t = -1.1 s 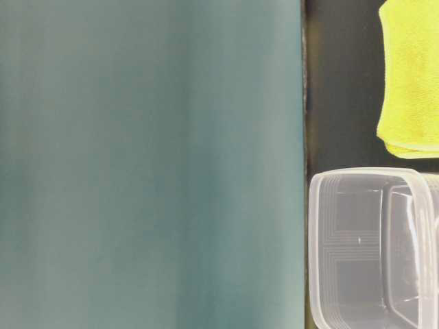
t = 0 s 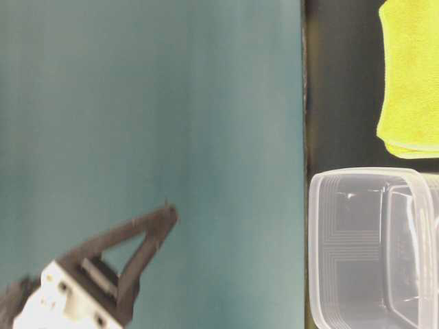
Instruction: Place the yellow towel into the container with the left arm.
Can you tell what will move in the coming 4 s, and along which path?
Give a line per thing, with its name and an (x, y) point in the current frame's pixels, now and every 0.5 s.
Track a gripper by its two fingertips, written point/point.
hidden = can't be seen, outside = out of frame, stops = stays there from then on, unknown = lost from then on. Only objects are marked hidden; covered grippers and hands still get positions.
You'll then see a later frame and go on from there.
yellow towel: (413, 77) (413, 77) (413, 77) (418, 75) (353, 54) (201, 201) (229, 260) (294, 254) (401, 254)
black robot gripper: (176, 213)/(171, 207) (285, 108)/(283, 101) (436, 55)/(436, 43) (438, 62)/(438, 37) (321, 15)/(319, 8) (181, 203)/(177, 198) (211, 281)/(208, 276) (263, 269)/(255, 261) (312, 272)/(283, 250)

